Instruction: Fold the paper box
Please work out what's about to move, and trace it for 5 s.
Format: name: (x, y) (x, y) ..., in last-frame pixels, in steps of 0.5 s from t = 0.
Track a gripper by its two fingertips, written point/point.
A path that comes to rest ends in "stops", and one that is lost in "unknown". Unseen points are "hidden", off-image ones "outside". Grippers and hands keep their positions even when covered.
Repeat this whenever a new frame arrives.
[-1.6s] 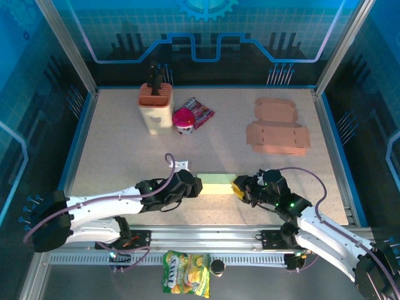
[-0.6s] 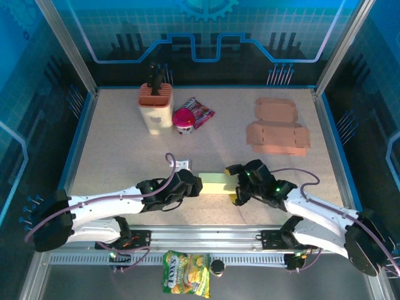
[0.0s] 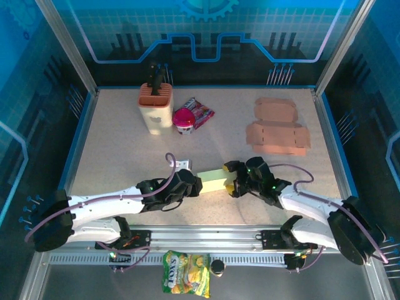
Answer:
light green paper box: (216, 180) (209, 178) (202, 177) (202, 177) (197, 177) (159, 174) (153, 174) (146, 174) stops
salmon pink paper box blank: (277, 127) (277, 127) (277, 127) (277, 127) (277, 127) (277, 127) (277, 127) (277, 127) (270, 132) (250, 150) (245, 154)
robot's left gripper: (197, 182)/(200, 182) (189, 184)/(198, 183) (184, 182)/(194, 182) (176, 182)/(185, 182) (167, 185)/(175, 187) (169, 187)/(177, 189) (172, 189)/(180, 190) (192, 190)/(199, 191) (198, 190)/(205, 191) (198, 190)/(205, 190) (201, 188)/(210, 186)
robot's right gripper: (224, 168)/(227, 185) (215, 164)/(217, 175) (210, 173)/(216, 187) (221, 169)/(234, 175) (214, 176)/(226, 178) (176, 177)/(183, 178) (178, 159)/(189, 160) (267, 136)/(277, 144) (254, 144)/(265, 150) (230, 160)/(242, 165) (220, 168)/(233, 172)

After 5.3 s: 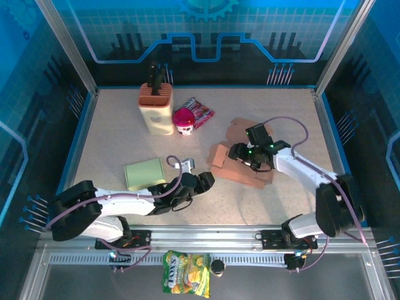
salmon pink paper box blank: (244, 155) (242, 158) (241, 162) (241, 163) (241, 163) (240, 162) (241, 156) (241, 154) (240, 152) (242, 147) (242, 148)
robot's left gripper: (204, 179)/(212, 176) (206, 176)/(214, 172) (206, 180)/(211, 175) (206, 179)/(210, 174) (208, 179)/(210, 173) (210, 174)/(210, 174) (211, 167)/(211, 167) (213, 165)/(214, 164) (214, 165)/(214, 164) (215, 166)/(216, 163) (201, 162)/(206, 155)
robot's right gripper: (232, 156)/(244, 161) (219, 171)/(232, 175) (225, 166)/(237, 171) (229, 164)/(242, 169) (229, 164)/(242, 169) (231, 168)/(243, 173) (231, 186)/(242, 195) (234, 176)/(241, 189) (239, 171)/(241, 176) (243, 167)/(243, 167) (249, 138)/(249, 138)

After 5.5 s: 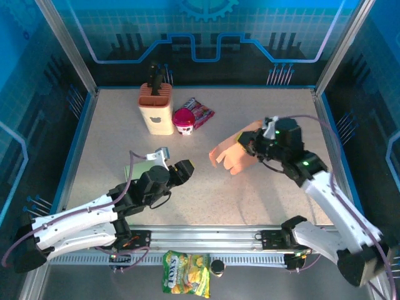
salmon pink paper box blank: (241, 148) (238, 156) (235, 163) (236, 166) (238, 167) (240, 168) (241, 169) (242, 169) (241, 169) (239, 171) (238, 172)
robot's left gripper: (182, 166)/(191, 162) (176, 171)/(186, 167) (180, 172)/(190, 172) (189, 164)/(199, 167) (193, 162)/(203, 169) (200, 162)/(208, 171) (204, 166)/(211, 175) (210, 170)/(215, 177) (211, 166)/(216, 171) stops
robot's right gripper: (237, 138)/(237, 138) (226, 146)/(226, 146) (224, 149)/(224, 149) (227, 149)/(227, 149) (230, 150)/(230, 150) (229, 152)/(229, 152) (229, 152)/(229, 152) (229, 150)/(229, 150) (228, 151)/(228, 151) stops

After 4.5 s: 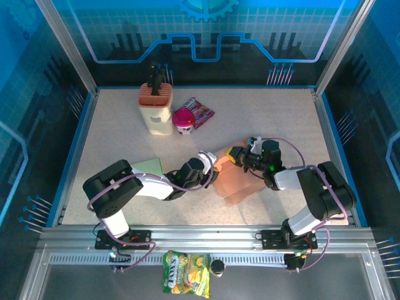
salmon pink paper box blank: (239, 171) (238, 172) (236, 171) (234, 171) (232, 170) (231, 169) (223, 165) (217, 164) (215, 164) stops
robot's left gripper: (209, 165)/(216, 170) (210, 164)/(216, 168) (211, 163)/(212, 164) (211, 162)/(212, 163) (211, 162)/(212, 162) (209, 159)/(209, 159) (200, 154)/(201, 154) (189, 158)/(190, 159) (195, 156)/(195, 156) (198, 155)/(198, 155) (200, 156)/(200, 156)
robot's right gripper: (226, 152)/(226, 152) (226, 153)/(226, 153) (226, 151)/(226, 151) (225, 151)/(225, 151) (223, 152)/(223, 152) (221, 154)/(222, 160) (228, 149)/(233, 162) (252, 148)/(256, 153) (245, 140)/(249, 144) (242, 132)/(246, 135) (232, 137)/(237, 139)

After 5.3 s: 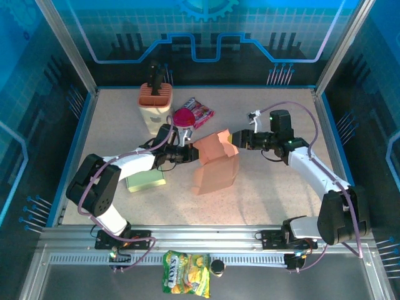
salmon pink paper box blank: (216, 162) (216, 162) (216, 163) (217, 163) (218, 163) (219, 164) (220, 165) (219, 167) (219, 170) (220, 172) (219, 174)
robot's left gripper: (200, 156)/(200, 156) (199, 157)/(199, 157) (198, 158)/(198, 158) (198, 157)/(198, 157) (199, 156)/(199, 156) (200, 157)/(200, 157) (200, 156)/(200, 156) (200, 160)/(200, 160) (202, 163)/(204, 162) (204, 163)/(204, 163) (201, 166)/(204, 166)
robot's right gripper: (229, 139)/(234, 140) (226, 141)/(232, 140) (229, 142)/(231, 142) (231, 142)/(234, 141) (233, 139)/(234, 139) (232, 140)/(235, 138) (232, 138)/(238, 136) (234, 145)/(234, 145) (235, 148)/(235, 148) stops

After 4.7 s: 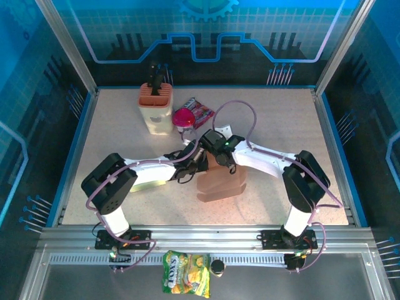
robot's left gripper: (203, 163)/(204, 163) (201, 167)/(204, 166) (202, 166)/(203, 166) (192, 164)/(203, 163) (195, 160)/(199, 159) (198, 156)/(199, 156) (187, 158)/(200, 157) (192, 156)/(203, 155) (188, 162)/(200, 160) (194, 174)/(204, 173) (202, 170)/(204, 169)

